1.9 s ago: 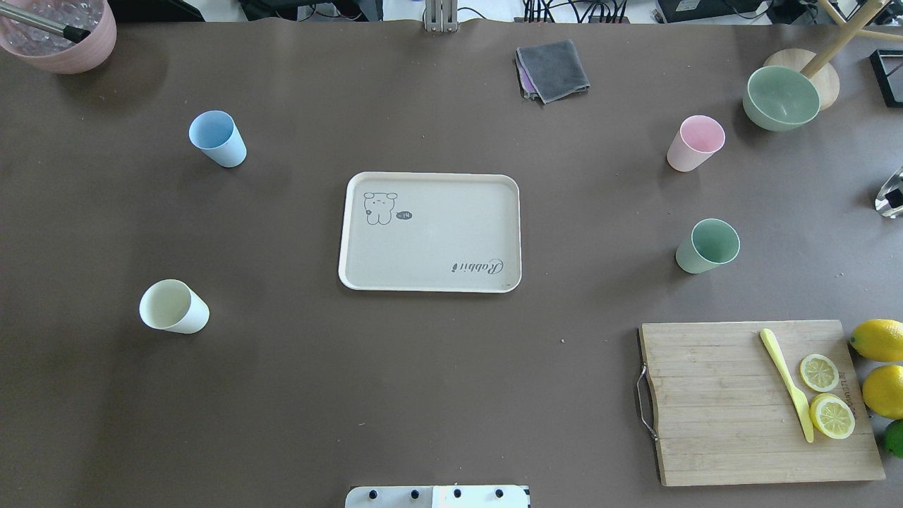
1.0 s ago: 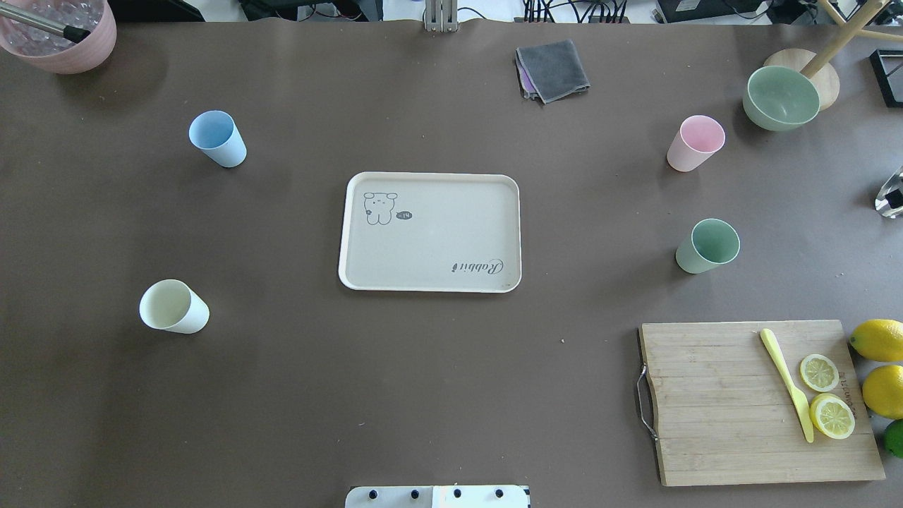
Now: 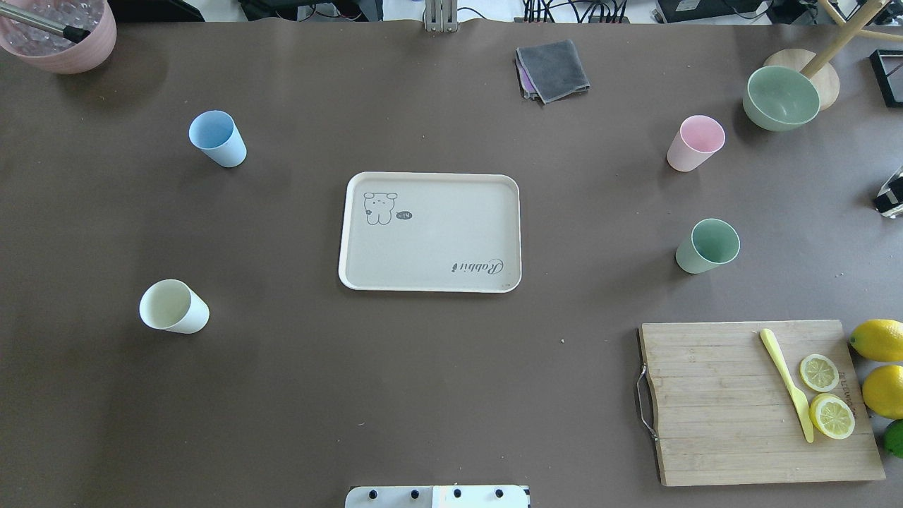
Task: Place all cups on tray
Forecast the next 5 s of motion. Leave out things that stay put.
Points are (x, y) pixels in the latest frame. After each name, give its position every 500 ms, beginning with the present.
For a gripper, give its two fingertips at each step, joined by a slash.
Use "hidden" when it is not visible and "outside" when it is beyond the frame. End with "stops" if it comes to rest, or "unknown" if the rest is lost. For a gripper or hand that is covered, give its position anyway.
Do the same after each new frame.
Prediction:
green cup: (707, 246) (707, 246) (707, 246) (707, 246) (695, 241) (613, 211) (534, 200) (496, 213) (487, 225) stops
cream cup: (174, 306) (174, 306) (174, 306) (174, 306) (174, 306) (174, 306) (174, 306) (174, 306) (181, 304) (227, 282) (287, 252)
robot's left gripper: outside outside outside outside outside outside/(12, 212) (56, 274)/(107, 264) (114, 300)/(162, 291) (144, 304)/(169, 300) (198, 281)/(200, 281) (281, 224)/(282, 224)
robot's right gripper: (865, 215)/outside (820, 221)/(865, 210) (729, 227)/(773, 222) (713, 239)/(752, 235) (717, 240)/(728, 239) (645, 204)/(646, 204) (546, 201)/(548, 202) (515, 218)/(516, 218) (495, 213)/(521, 219) (547, 163)/(595, 179) (660, 137)/(707, 147)

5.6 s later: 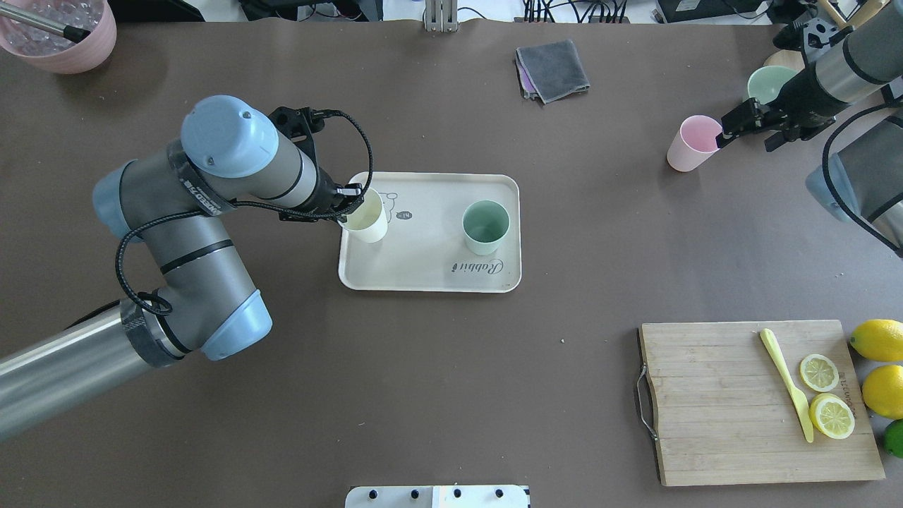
pink cup: (696, 143) (697, 144) (698, 145) (682, 147) (615, 154) (549, 161) (514, 178) (499, 188) stops
blue cup: (217, 138) (217, 138) (217, 138) (217, 138) (217, 138) (217, 138) (221, 138) (286, 126) (361, 144) (397, 163) (419, 180)
robot's left gripper: (345, 218)/(347, 218) (342, 223)/(380, 213) (301, 212)/(352, 202) (176, 154)/(231, 155) (143, 124)/(196, 125) (165, 125)/(214, 124) (213, 143)/(224, 143) (268, 130)/(270, 130) (348, 155)/(350, 154) (394, 178)/(395, 178) (364, 167)/(391, 162)
robot's right gripper: (721, 144)/(766, 147) (714, 136)/(760, 140) (708, 146)/(741, 149) (709, 152)/(716, 153) (651, 130)/(653, 131) (563, 161)/(565, 161) (523, 189)/(526, 189) (509, 190)/(522, 193) (505, 168)/(551, 180) (515, 164)/(562, 176) (560, 131)/(607, 147)

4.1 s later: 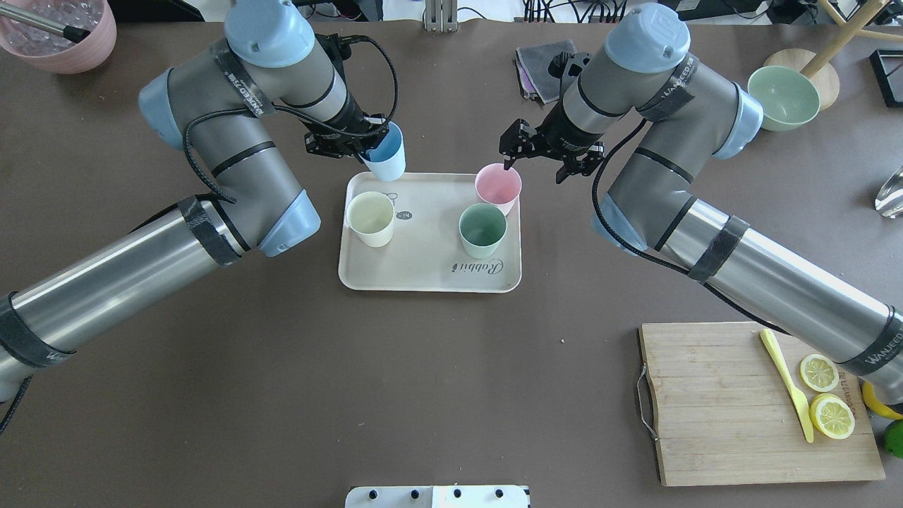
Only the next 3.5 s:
blue cup: (381, 150) (403, 167) (423, 183) stops
robot's left gripper: (364, 160)/(366, 160) (399, 181)/(403, 181) (326, 159)/(362, 154) (105, 139)/(165, 148) outside outside outside outside
robot's right gripper: (508, 166)/(556, 178) (518, 162)/(565, 175) (592, 119)/(638, 135) (739, 114)/(784, 124) (856, 131)/(902, 133) (901, 139)/outside (897, 157)/outside (889, 157)/outside

